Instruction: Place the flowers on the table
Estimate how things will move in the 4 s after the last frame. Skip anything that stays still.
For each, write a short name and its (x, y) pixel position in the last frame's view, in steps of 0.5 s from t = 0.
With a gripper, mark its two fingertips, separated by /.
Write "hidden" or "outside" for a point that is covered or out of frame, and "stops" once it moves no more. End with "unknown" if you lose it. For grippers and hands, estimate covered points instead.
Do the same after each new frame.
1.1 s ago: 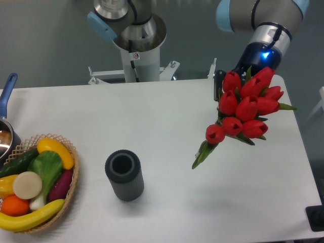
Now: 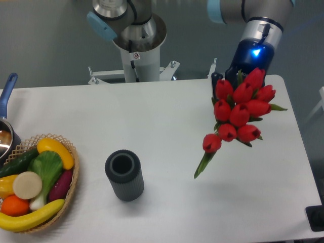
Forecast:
red tulip bouquet: (239, 110) (224, 129) (210, 148) (206, 156) (202, 164) (198, 173) (213, 186) stops
gripper: (235, 128)/(219, 123) (223, 144)/(209, 140) (222, 147)/(210, 144) (220, 154)/(211, 150) (212, 162)/(203, 158) (210, 170)/(197, 162) (217, 172)/(194, 158) (230, 162)/(203, 150) (239, 141)/(211, 128)

